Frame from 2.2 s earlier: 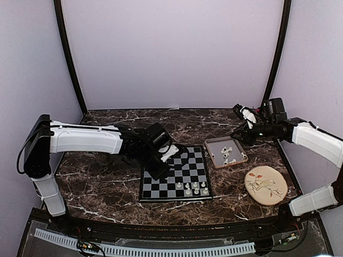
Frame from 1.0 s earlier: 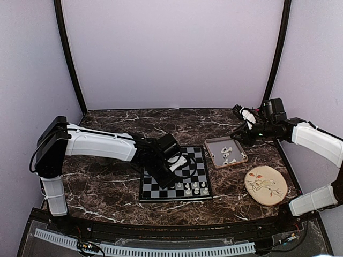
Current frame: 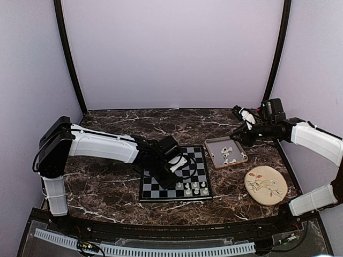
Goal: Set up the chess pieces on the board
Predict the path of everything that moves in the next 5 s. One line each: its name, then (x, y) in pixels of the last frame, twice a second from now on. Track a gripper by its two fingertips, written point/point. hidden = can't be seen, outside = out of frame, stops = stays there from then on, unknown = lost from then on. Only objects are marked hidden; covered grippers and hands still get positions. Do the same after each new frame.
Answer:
white chess piece: (224, 150) (224, 150) (224, 150) (224, 150) (224, 150) (224, 150) (224, 150) (223, 151) (235, 153) (239, 153) (239, 153)
white chess piece: (229, 149) (229, 149) (229, 149) (229, 149) (229, 150) (229, 151) (229, 151) (229, 151) (236, 146) stops
robot's left gripper: (171, 183)/(174, 186) (172, 184)/(174, 187) (169, 184)/(173, 188) (170, 172)/(176, 180) (169, 130)/(179, 139) (164, 134)/(173, 141) stops
robot's right gripper: (230, 137)/(234, 133) (230, 138)/(233, 134) (230, 139)/(233, 135) (230, 140)/(233, 136) (230, 137)/(232, 134) (224, 150)/(227, 147) (223, 151)/(225, 148) (221, 149)/(222, 149) (221, 142)/(222, 141) (223, 141)/(226, 138) (219, 152)/(221, 150)

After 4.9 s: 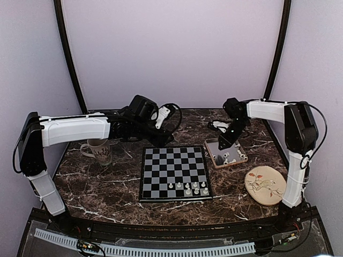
white chess piece: (214, 156) (214, 156) hidden hidden hidden hidden (210, 143) (195, 151) (178, 163) (173, 168) (172, 169)
robot's left gripper: (163, 132)/(173, 139) (163, 132)/(173, 139) (163, 132)/(173, 139) (163, 132)/(173, 139) (164, 134)/(173, 141) (164, 134)/(173, 141) (164, 135)/(173, 143) (162, 134)/(171, 141) (154, 125)/(165, 130) (150, 125)/(161, 130) (155, 149)/(165, 153)
robot's right gripper: (220, 149)/(222, 147) (215, 154)/(217, 152) (214, 156)/(216, 154) (213, 156)/(216, 153) (213, 154)/(216, 151) (215, 154)/(216, 152) (216, 154)/(217, 153) (198, 148)/(199, 146) (174, 166)/(174, 163) (172, 167)/(175, 163) (189, 142)/(192, 138)

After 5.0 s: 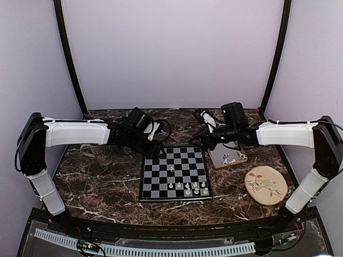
white chess piece: (172, 169) (172, 169) (172, 168) (174, 166) hidden hidden (178, 162) stops
robot's left gripper: (155, 151)/(165, 154) (149, 158)/(159, 160) (145, 160)/(155, 162) (146, 160)/(155, 162) (146, 160)/(155, 162) (146, 160)/(156, 161) (155, 154)/(163, 153) (169, 160)/(174, 155) (173, 160)/(176, 156) (174, 161)/(176, 158) (176, 161)/(176, 160)
robot's right gripper: (189, 143)/(193, 138) (174, 163)/(178, 159) (170, 170)/(175, 165) (172, 169)/(176, 164) (177, 169)/(180, 165) (178, 168)/(179, 166) (182, 166)/(183, 165) (179, 164)/(180, 163) stops

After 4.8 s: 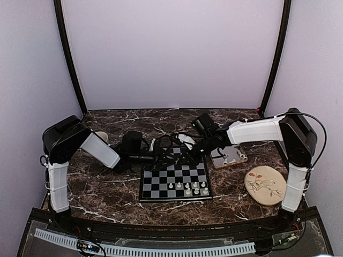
white chess piece: (176, 161) (176, 162) (169, 164) (161, 178) (162, 185) stops
robot's left gripper: (175, 162)/(177, 159) (176, 161)/(177, 160) (168, 151)/(169, 151) (160, 176)/(161, 178) (162, 183)/(164, 184) (163, 184)/(165, 186) (161, 184)/(164, 189) (164, 163)/(170, 171) (168, 133)/(176, 137) (169, 140)/(176, 145) (169, 141)/(177, 146)
robot's right gripper: (179, 163)/(180, 162) (183, 164)/(185, 160) (208, 145)/(212, 140) (208, 145)/(212, 140) (208, 146)/(213, 141) (208, 147)/(212, 142) (208, 147)/(212, 142) (217, 127)/(225, 122) (225, 147)/(229, 144) (226, 153)/(231, 149) (221, 151)/(228, 147)

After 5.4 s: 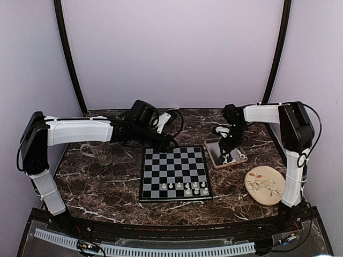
white chess piece: (227, 156) hidden hidden hidden hidden hidden hidden hidden (219, 135) (207, 142) (205, 143)
robot's left gripper: (170, 141)/(177, 146) (170, 142)/(177, 146) (170, 143)/(177, 148) (170, 145)/(177, 150) (170, 147)/(177, 152) (171, 146)/(178, 151) (171, 147)/(178, 152) (171, 146)/(178, 151) (186, 141)/(193, 139) (197, 141)/(202, 136) (202, 140)/(206, 135)
robot's right gripper: (222, 155)/(228, 150) (227, 157)/(233, 152) (232, 155)/(239, 150) (229, 153)/(235, 150) (229, 151)/(235, 148) (232, 154)/(238, 151) (235, 154)/(239, 152) (234, 151)/(237, 150) (218, 139)/(220, 137) (209, 145)/(210, 143) (207, 146)/(208, 144)

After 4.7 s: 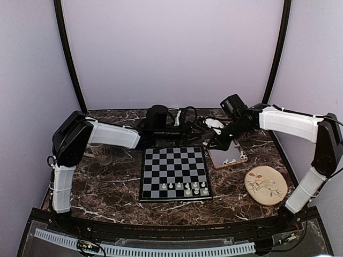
white chess piece: (206, 143) (205, 142) (205, 142) hidden (196, 144) (162, 168) (152, 180) (154, 191) (154, 194) stops
robot's left gripper: (201, 138)/(205, 133) (202, 141)/(206, 136) (202, 143)/(205, 139) (204, 142)/(205, 141) (193, 143)/(194, 143) (158, 165)/(159, 166) (151, 178)/(152, 180) (153, 189)/(154, 190) (153, 191)/(155, 194) (151, 181)/(157, 188) (168, 159)/(176, 164)
robot's right gripper: (207, 147)/(209, 145) (207, 146)/(208, 144) (206, 146)/(208, 143) (206, 144)/(207, 141) (221, 147)/(224, 141) (221, 151)/(224, 146) (221, 152)/(224, 147) (221, 153)/(224, 148) (221, 154)/(224, 149) (224, 148)/(227, 143) (232, 145)/(235, 142)

